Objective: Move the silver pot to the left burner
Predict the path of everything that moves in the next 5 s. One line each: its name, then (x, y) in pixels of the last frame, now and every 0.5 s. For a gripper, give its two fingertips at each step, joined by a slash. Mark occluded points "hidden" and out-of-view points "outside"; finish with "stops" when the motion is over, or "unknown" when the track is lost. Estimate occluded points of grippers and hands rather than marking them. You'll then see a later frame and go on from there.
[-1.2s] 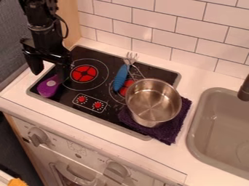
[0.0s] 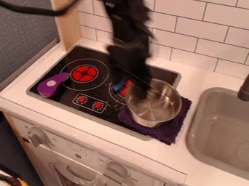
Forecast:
silver pot: (153, 102) (148, 98) (144, 95) (145, 95) (146, 97) (147, 98) (147, 99) (149, 100) (119, 79) (89, 60) (89, 61)
black robot gripper: (118, 85)/(143, 97) (119, 94)/(143, 104) (119, 97)/(143, 108) (117, 94)/(142, 104) (114, 91)/(139, 101) (111, 90)/(135, 101) (115, 97)/(126, 103) (119, 98)/(125, 100) (92, 81)/(98, 82) (65, 67)/(71, 65) (64, 68)/(75, 67)

